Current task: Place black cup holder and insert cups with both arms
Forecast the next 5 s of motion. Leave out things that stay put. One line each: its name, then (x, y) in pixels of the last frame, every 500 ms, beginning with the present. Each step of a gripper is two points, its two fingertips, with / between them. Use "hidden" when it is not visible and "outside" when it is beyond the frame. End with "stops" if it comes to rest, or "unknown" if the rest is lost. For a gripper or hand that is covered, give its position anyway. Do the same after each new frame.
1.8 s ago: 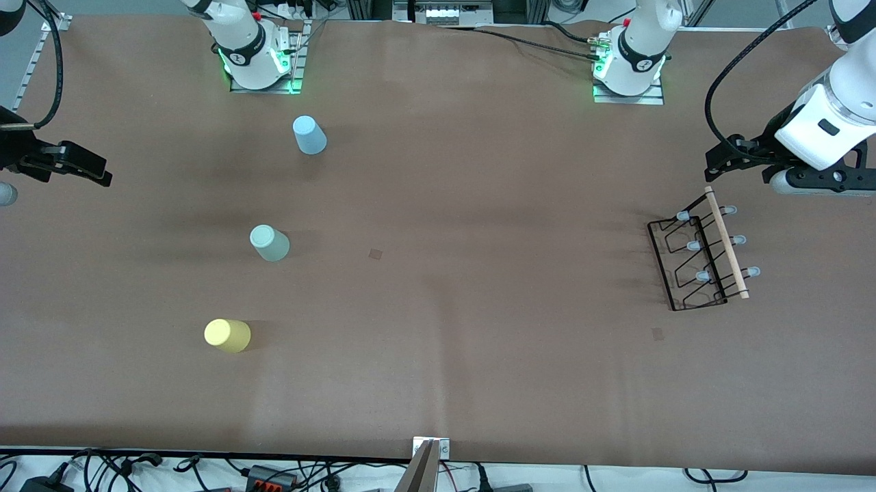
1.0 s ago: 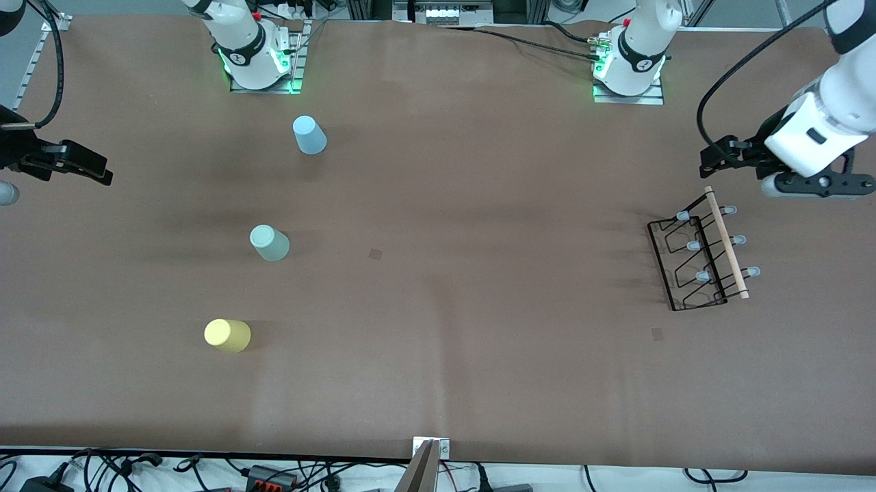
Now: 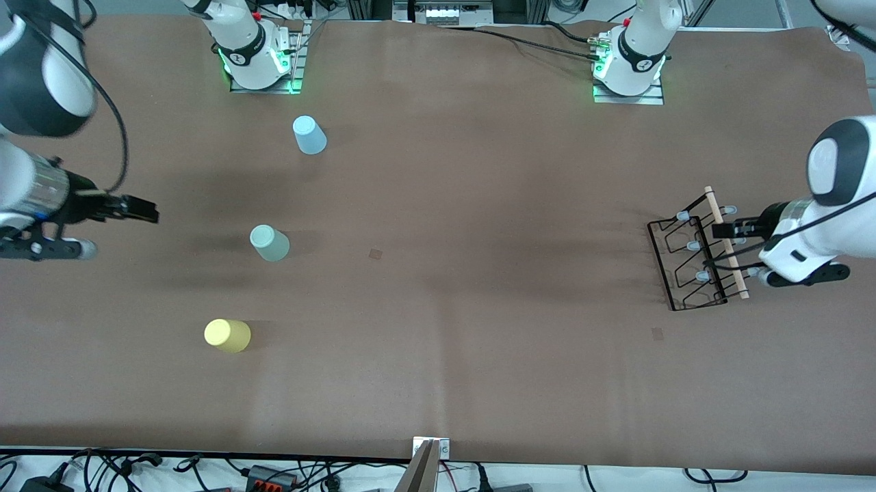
black wire cup holder with wooden handle: (701, 254) (701, 254) (700, 254) (700, 253) (645, 252) (566, 250) (509, 245) (492, 235) stops
pale green cup: (270, 242) (270, 242) (270, 242) (270, 242) (270, 243) (271, 244) (269, 247) (264, 253) (263, 242) (350, 228) (393, 225)
robot's left gripper: (716, 229)/(761, 223) (707, 244)/(748, 238) (713, 237)/(735, 234) (719, 234)/(726, 233) (701, 228)/(708, 227) (583, 217)/(591, 218) (503, 214)/(510, 215) (491, 210)/(498, 210) (484, 217)/(515, 217) (566, 217)/(616, 215) (668, 206)/(725, 212)
robot's right gripper: (107, 218)/(155, 219) (168, 231)/(209, 230) (219, 241)/(258, 236) (238, 246)/(275, 240) (242, 244)/(278, 238) (245, 242)/(280, 237) (252, 242)/(277, 238) (243, 249)/(269, 244) (240, 234)/(271, 233) (332, 214)/(362, 220) (422, 205)/(450, 212)

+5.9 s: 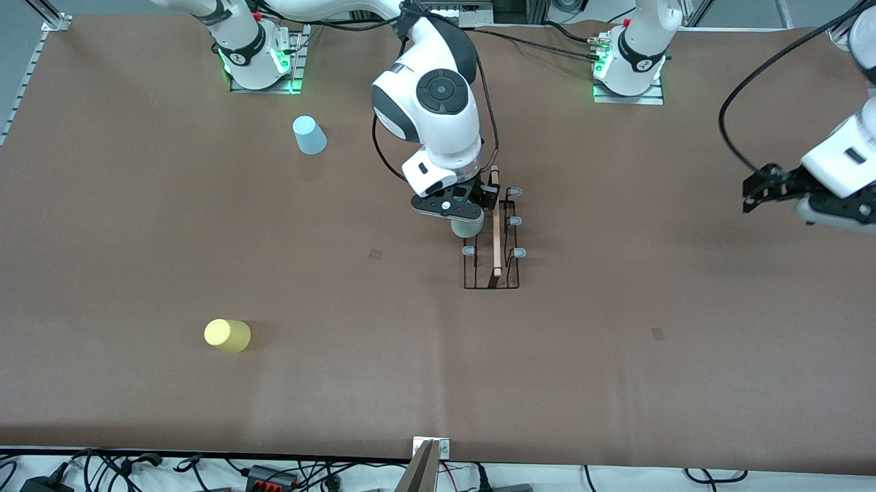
yellow cup: (227, 335) (227, 335) (227, 335) (227, 335) (227, 335) (227, 335) (227, 335) (227, 335) (227, 335) (228, 337) (285, 293)
robot's left gripper: (747, 209)/(805, 220) (756, 190)/(810, 197) (752, 188)/(806, 196) (747, 181)/(801, 190) stops
robot's right gripper: (452, 207)/(480, 212) (448, 208)/(484, 214) (438, 216)/(479, 224) (348, 244)/(392, 246) (233, 283)/(277, 278) (177, 305)/(218, 298) (188, 319)/(227, 313) (190, 332)/(229, 327) (200, 333)/(234, 328) (205, 336)/(231, 331) (247, 295)/(275, 292)

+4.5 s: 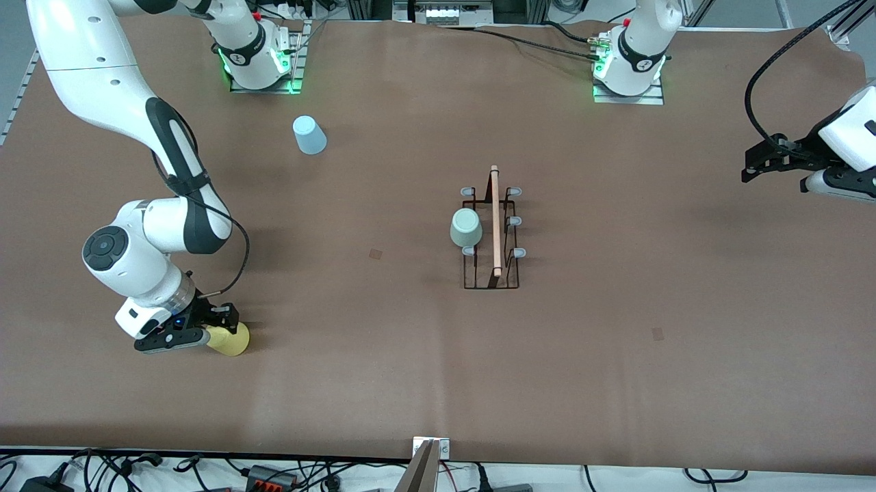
yellow cup: (227, 338) (281, 296) (380, 218) (435, 179) (460, 167) (468, 179) (468, 187) (468, 200) stops
robot's right gripper: (205, 335)/(231, 331) (244, 299)/(272, 295) (370, 205)/(397, 207) (423, 165)/(450, 170) (446, 158)/(472, 163) (453, 168)/(479, 173) (454, 169)/(480, 174) (447, 168)/(486, 177) (414, 181)/(456, 187) (238, 204)/(288, 209) (35, 184)/(91, 194)

